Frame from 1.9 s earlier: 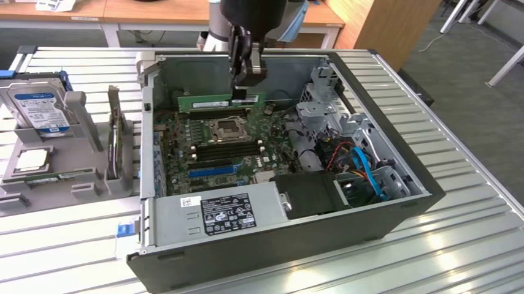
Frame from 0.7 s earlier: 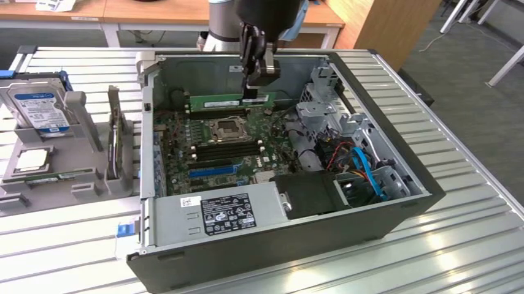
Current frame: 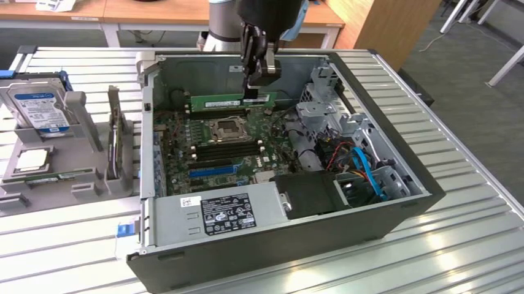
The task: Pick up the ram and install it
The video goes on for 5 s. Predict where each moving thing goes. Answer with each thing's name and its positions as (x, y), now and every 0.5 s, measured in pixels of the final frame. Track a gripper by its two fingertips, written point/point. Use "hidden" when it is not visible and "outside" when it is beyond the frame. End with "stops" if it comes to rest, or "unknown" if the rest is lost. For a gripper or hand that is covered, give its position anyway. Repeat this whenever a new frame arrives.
green RAM stick: (233, 102) (233, 101) (233, 99) (232, 97) (231, 95) stops
black two-finger gripper: (251, 99)/(251, 96) (250, 97)/(250, 94) (249, 95)/(249, 92) (249, 93)/(249, 90) (248, 91)/(248, 88) stops

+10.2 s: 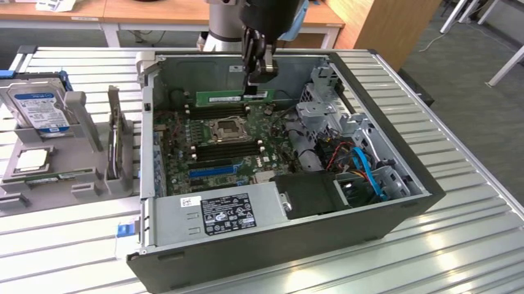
green RAM stick: (235, 98) (235, 100) (235, 102) (235, 105) (235, 107) stops
black two-finger gripper: (251, 95)/(251, 91) (250, 97)/(250, 94) (250, 100)/(250, 96) (250, 102)/(250, 99) (250, 104)/(250, 100) stops

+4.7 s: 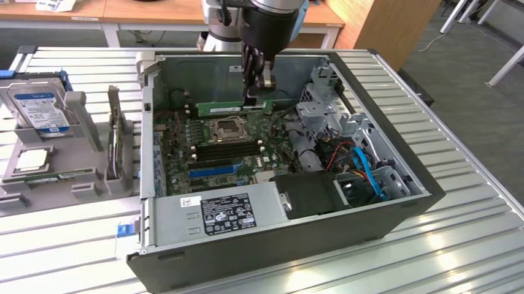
green RAM stick: (235, 109) (235, 110) (235, 112) (235, 115) (235, 117) (235, 120) (235, 122) (235, 124) (235, 125) stops
black two-finger gripper: (250, 105)/(250, 102) (250, 107)/(250, 104) (250, 110)/(250, 106) (249, 112)/(249, 109) (249, 115)/(249, 112) (248, 118)/(248, 114) (248, 120)/(248, 117) (248, 122)/(248, 119) (247, 123)/(247, 120) stops

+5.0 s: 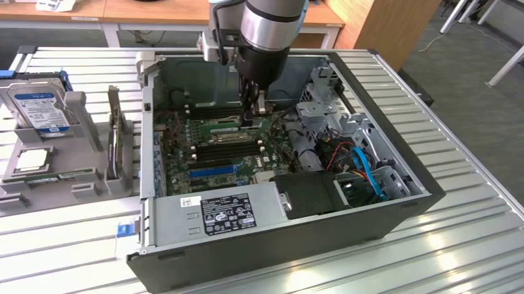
green RAM stick: (235, 128) (234, 130) (234, 132) (234, 135) (234, 137) (234, 138) (233, 140) (233, 141) stops
black two-finger gripper: (247, 127)/(247, 123) (247, 129)/(247, 125) (246, 131)/(246, 128) (246, 133)/(246, 130) (246, 135)/(246, 132) (246, 136)/(246, 133) (246, 137)/(246, 134) (245, 139)/(245, 136) stops

